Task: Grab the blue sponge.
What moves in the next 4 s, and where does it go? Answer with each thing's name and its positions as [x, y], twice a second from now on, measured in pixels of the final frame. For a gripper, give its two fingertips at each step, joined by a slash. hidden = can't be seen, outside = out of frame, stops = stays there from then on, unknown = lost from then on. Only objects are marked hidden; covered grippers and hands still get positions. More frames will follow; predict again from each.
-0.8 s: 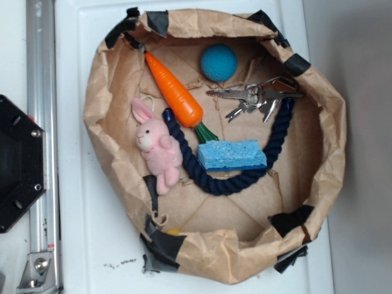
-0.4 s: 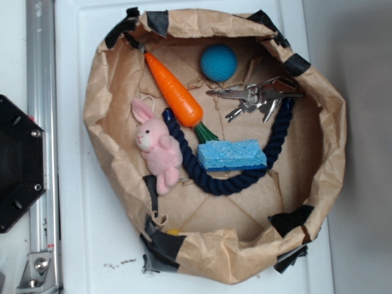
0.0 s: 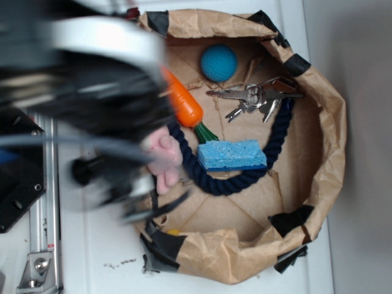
blue sponge: [232, 156] [232, 156] [232, 156] [232, 157] [232, 158] [231, 159] [229, 159] [221, 161] [205, 132]
black robot gripper: [126, 168]/[116, 107] [237, 149]/[233, 91] [236, 158]/[229, 102] [234, 167]/[224, 113] [238, 172]/[233, 121] [241, 175]/[241, 130] [238, 174]/[239, 143] [231, 174]/[232, 148] [217, 146]/[220, 120]

